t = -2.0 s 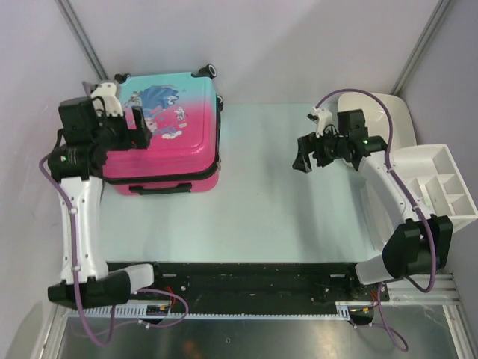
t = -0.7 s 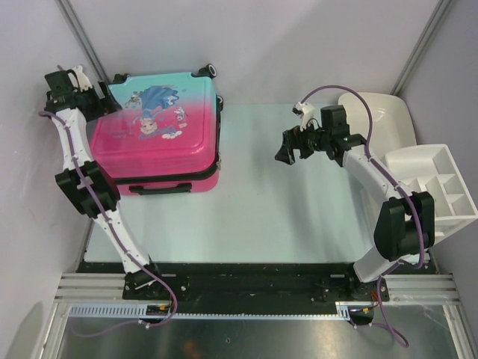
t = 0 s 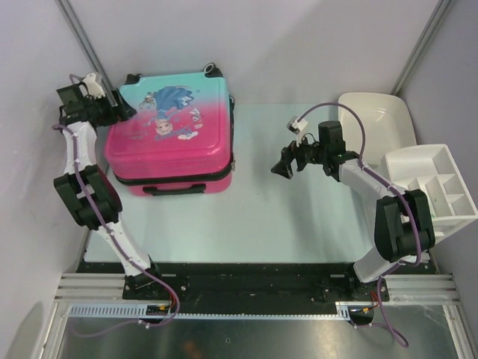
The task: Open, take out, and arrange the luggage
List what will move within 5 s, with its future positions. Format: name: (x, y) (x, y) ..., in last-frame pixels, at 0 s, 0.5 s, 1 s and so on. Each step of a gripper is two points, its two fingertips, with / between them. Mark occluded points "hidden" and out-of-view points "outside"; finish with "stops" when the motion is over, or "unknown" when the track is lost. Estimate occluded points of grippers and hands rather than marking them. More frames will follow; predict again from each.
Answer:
pink and teal suitcase: (172, 134) (218, 135) stops
robot's left gripper: (120, 118)/(139, 113) (162, 121)/(178, 117) (161, 131)/(177, 132) (180, 151)/(194, 171) (196, 157)/(206, 181) (197, 157)/(206, 182) (197, 157)/(206, 182) (199, 171)/(206, 197) (217, 199)/(215, 220) (222, 189)/(220, 207) (224, 192)/(223, 205)
robot's right gripper: (271, 170)/(283, 155) (275, 178)/(283, 165) (297, 179)/(304, 162) (288, 181)/(292, 166) (284, 167)/(286, 157) (281, 173)/(282, 167) (282, 170)/(282, 169) (281, 171)/(281, 171) (277, 180)/(277, 180) (272, 183)/(272, 183) (271, 182)/(271, 181)

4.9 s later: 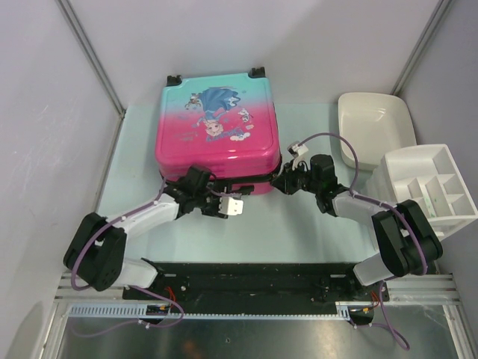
pink and teal suitcase: (218, 135) (221, 135) (232, 136) (237, 138) (238, 138) (238, 138) (241, 138) (255, 139) stops
robot's left gripper: (224, 192)/(222, 207) (231, 195)/(231, 195) (249, 197)/(249, 197) (259, 200)/(259, 200) (261, 196)/(270, 217) (194, 146)/(215, 160) (192, 164)/(210, 168) (213, 165)/(231, 169) (193, 132)/(212, 130) (187, 105)/(201, 94) (188, 100)/(201, 87)
robot's right gripper: (270, 182)/(271, 181) (277, 178)/(277, 178) (291, 175)/(291, 175) (290, 182)/(290, 182) (288, 183)/(288, 183) (286, 186)/(286, 186) (285, 181)/(285, 181) (288, 186)/(288, 186) stops

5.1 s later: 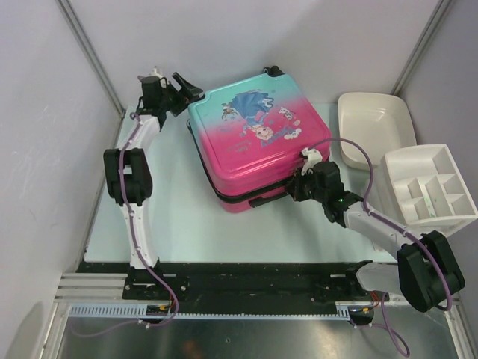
pink and teal suitcase: (256, 140) (255, 141) (254, 142) (226, 141) (223, 141) (224, 141) (225, 140) (230, 137) (230, 136) (224, 139) (222, 141)
robot's left gripper: (189, 104)/(201, 90) (195, 97)/(205, 86) (189, 99)/(194, 92) (144, 137)/(147, 128) (133, 136)/(154, 133) (197, 150)/(205, 178) (233, 161)/(232, 181) (241, 159)/(245, 173) (253, 157)/(258, 169) (261, 143)/(269, 158) (212, 157)/(220, 185)
robot's right gripper: (286, 188)/(286, 188) (286, 187)/(286, 187) (286, 187)/(286, 187) (279, 162)/(279, 162) (283, 158)/(283, 158) (281, 160)/(281, 160) (279, 166)/(279, 166) (278, 179)/(278, 179) (279, 189)/(279, 189) (259, 203)/(259, 203) (266, 199)/(266, 199)

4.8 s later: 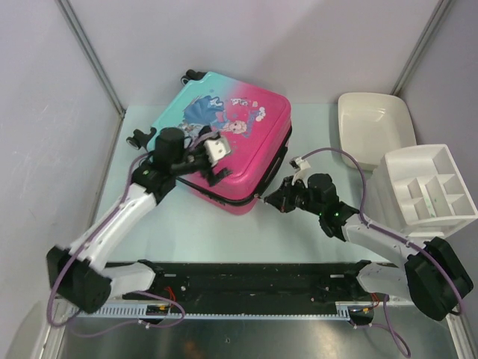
robot's left gripper: (224, 144)/(234, 171) (216, 159)/(220, 186) (216, 159)/(221, 186) (216, 159)/(221, 186) (212, 159)/(217, 186) (212, 158)/(217, 185) (213, 158)/(217, 186) (215, 158)/(219, 186) (216, 159)/(220, 186) (230, 161)/(232, 185) (245, 158)/(249, 181)
robot's right gripper: (265, 198)/(265, 198) (262, 201)/(262, 201) (257, 201)/(264, 196) (254, 202)/(258, 198) (258, 201)/(258, 201) (257, 203)/(260, 200) (254, 203)/(259, 197) (252, 203)/(260, 192) (255, 198)/(256, 197) (263, 197)/(263, 197) (263, 203)/(263, 203)

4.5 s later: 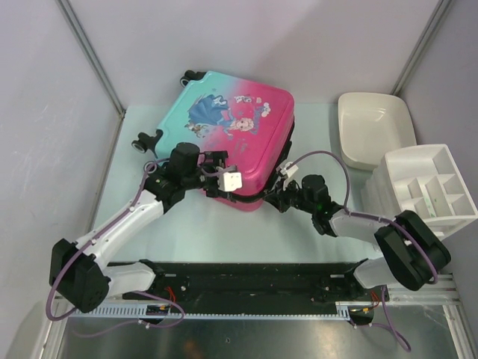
pink and teal suitcase: (226, 139) (229, 137) (231, 136) (232, 135) (231, 135) (225, 134) (224, 134) (234, 133) stops
robot's left gripper: (229, 161)/(232, 185) (245, 158)/(249, 181) (247, 156)/(254, 179) (159, 141)/(179, 151) (139, 118)/(157, 123) (149, 140)/(163, 145) (156, 155)/(171, 158) (172, 166)/(186, 168) (152, 157)/(173, 159) (137, 93)/(159, 109) (154, 89)/(167, 110)
robot's right gripper: (263, 197)/(263, 197) (263, 203)/(263, 203) (249, 205)/(249, 205) (250, 203)/(250, 203) (252, 198)/(252, 198) (262, 187)/(262, 187) (262, 185)/(262, 185) (216, 209)/(216, 209) (246, 186)/(262, 173) (290, 186)/(310, 178) (289, 189)/(308, 180)

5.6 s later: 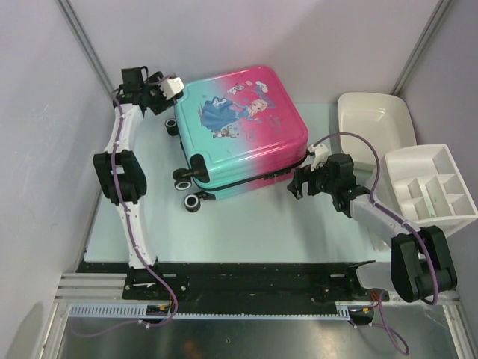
robot's left gripper: (160, 88)/(169, 104) (158, 83)/(168, 104) (162, 88)/(168, 104) (157, 103)/(167, 120) (153, 106)/(166, 126) (153, 107)/(164, 128) (147, 106)/(159, 127) (147, 112)/(160, 133) (155, 110)/(166, 130) (161, 113)/(167, 123) (149, 123)/(158, 131)
robot's right gripper: (288, 187)/(307, 178) (288, 186)/(306, 177) (288, 184)/(304, 177) (284, 173)/(299, 166) (285, 172)/(300, 165) (285, 173)/(300, 166) (285, 173)/(300, 166) (285, 173)/(300, 166) (285, 173)/(300, 166) (283, 173)/(299, 165) (274, 161)/(289, 152)

